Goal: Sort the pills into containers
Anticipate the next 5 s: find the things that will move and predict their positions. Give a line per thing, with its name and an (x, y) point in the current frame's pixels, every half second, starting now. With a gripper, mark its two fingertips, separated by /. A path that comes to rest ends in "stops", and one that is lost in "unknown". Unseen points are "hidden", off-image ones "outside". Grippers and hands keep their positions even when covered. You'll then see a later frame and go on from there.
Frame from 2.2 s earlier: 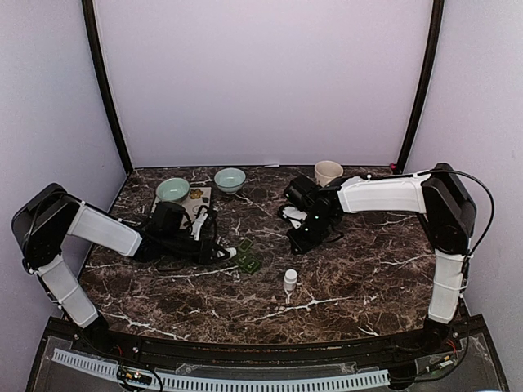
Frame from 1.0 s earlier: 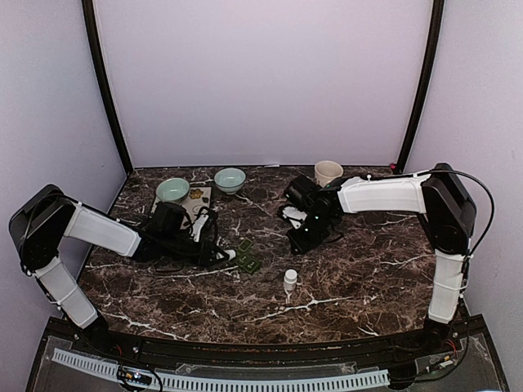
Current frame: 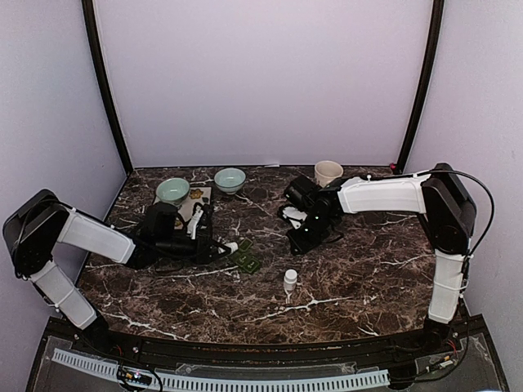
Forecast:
white pill bottle: (229, 248) (230, 219) (237, 186) (245, 181) (249, 183) stops
white bottle cap: hidden (292, 229) (286, 189) (278, 171) (270, 168) (265, 172) (262, 175) stops
robot's left gripper: (225, 249)/(229, 251) (226, 223)/(229, 225) (230, 177)/(227, 177) (244, 186)/(239, 183) (249, 189)/(244, 186) stops
robot's right gripper: (293, 252)/(299, 249) (290, 240)/(297, 237) (284, 184)/(290, 183) (275, 167)/(280, 167) (268, 161)/(271, 162) (263, 171)/(267, 171) (259, 176)/(263, 176) (257, 173)/(260, 174) (255, 171)/(258, 172) (257, 174)/(261, 174) (258, 175)/(262, 176)

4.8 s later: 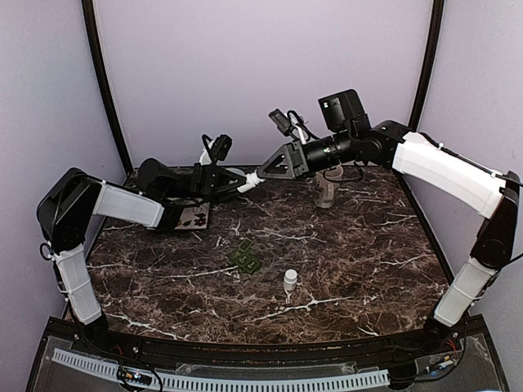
white pill bottle: (249, 183) (249, 182) (249, 181) (251, 177) (254, 175) (257, 175) (261, 178) (262, 178) (261, 180) stops
white bottle cap: (260, 175) (260, 174) (261, 174) (262, 171) (264, 169) (266, 170) (269, 171) (270, 171) (268, 173) stops
robot's left gripper: (250, 186)/(245, 182) (251, 187)/(245, 183) (251, 184)/(245, 180) (253, 181)/(248, 177) (256, 179)/(250, 175) (259, 179)/(255, 177) (263, 179)/(261, 179) (266, 182)/(268, 185) (263, 180)/(269, 186) (259, 182)/(267, 191) (256, 181)/(264, 190)
robot's right gripper: (258, 174)/(261, 175) (258, 175)/(262, 176) (258, 173)/(261, 174) (259, 171)/(262, 172) (260, 169)/(263, 170) (263, 170)/(266, 172) (267, 170)/(270, 173) (267, 169)/(271, 172) (266, 170)/(269, 173) (264, 175)/(268, 178) (260, 174)/(265, 178)

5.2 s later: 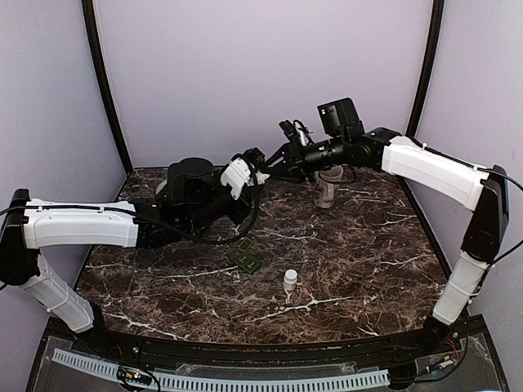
white pill bottle: (258, 180) (253, 180) (261, 185) (254, 160) (246, 159) (250, 166) (267, 184) (268, 182) (267, 183) (265, 182) (263, 175)
white bottle cap: (264, 174) (258, 174) (267, 180) (260, 152) (251, 152) (256, 159) (272, 178) (273, 177) (273, 176) (271, 175) (269, 169)
robot's left gripper: (255, 178)/(264, 187) (250, 179)/(260, 187) (259, 183)/(268, 192) (252, 158)/(262, 167) (242, 154)/(251, 162) (252, 169)/(255, 174) (266, 187)/(264, 189) (268, 187)/(266, 188) (268, 183)/(265, 185) (268, 184)/(265, 185) (266, 175)/(265, 178)
robot's right gripper: (260, 172)/(264, 176) (256, 170)/(261, 174) (250, 167)/(257, 173) (254, 173)/(263, 179) (269, 176)/(279, 179) (287, 157)/(298, 156) (284, 157)/(292, 153) (275, 170)/(280, 166) (272, 172)/(276, 168) (270, 172)/(271, 171) (265, 164)/(268, 164)

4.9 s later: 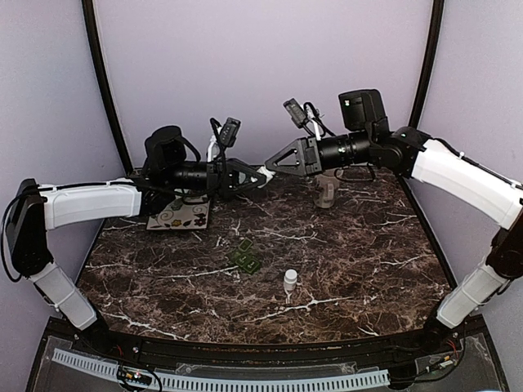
white pill bottle: (263, 176) (265, 166) (270, 165) hidden hidden hidden hidden hidden hidden (345, 231) (345, 231)
white bottle cap: (269, 171) (270, 161) hidden hidden hidden hidden hidden hidden hidden (346, 226) (346, 226)
robot's left gripper: (267, 178)/(265, 180) (266, 167)/(273, 175) (262, 163)/(272, 171) (259, 156)/(276, 170) (233, 154)/(258, 172) (212, 174)/(236, 189) (215, 189)/(236, 200) (219, 203)/(238, 214) (218, 207)/(236, 218) (212, 213)/(231, 221) (209, 247)/(214, 248)
robot's right gripper: (266, 167)/(269, 166) (266, 158)/(270, 160) (265, 158)/(270, 160) (262, 158)/(267, 160) (265, 171)/(271, 173) (306, 203)/(313, 202) (342, 221)/(349, 220) (345, 226)/(351, 225) (341, 226)/(355, 226) (342, 213)/(359, 213) (313, 185)/(326, 184)

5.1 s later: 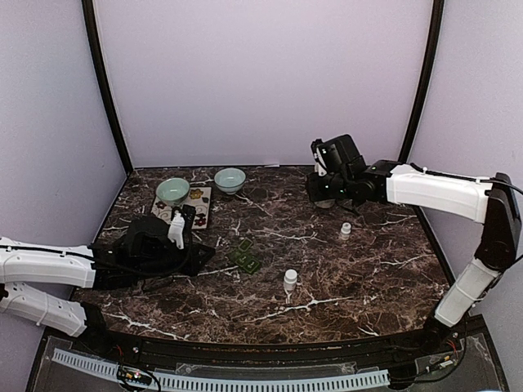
robot's left gripper: (211, 250)/(214, 250) (223, 273)/(224, 273) (229, 273)/(230, 273) (229, 266)/(230, 266) (228, 263)/(229, 263) (230, 259)/(231, 259) stops
robot's right gripper: (307, 186)/(318, 184) (274, 218)/(279, 218) (263, 231)/(267, 231) (258, 236)/(262, 236) (255, 238)/(259, 238) (255, 237)/(258, 237) (258, 241)/(261, 241) (255, 243)/(258, 243) (252, 245)/(255, 246) (247, 247)/(253, 248) (247, 246)/(254, 247)

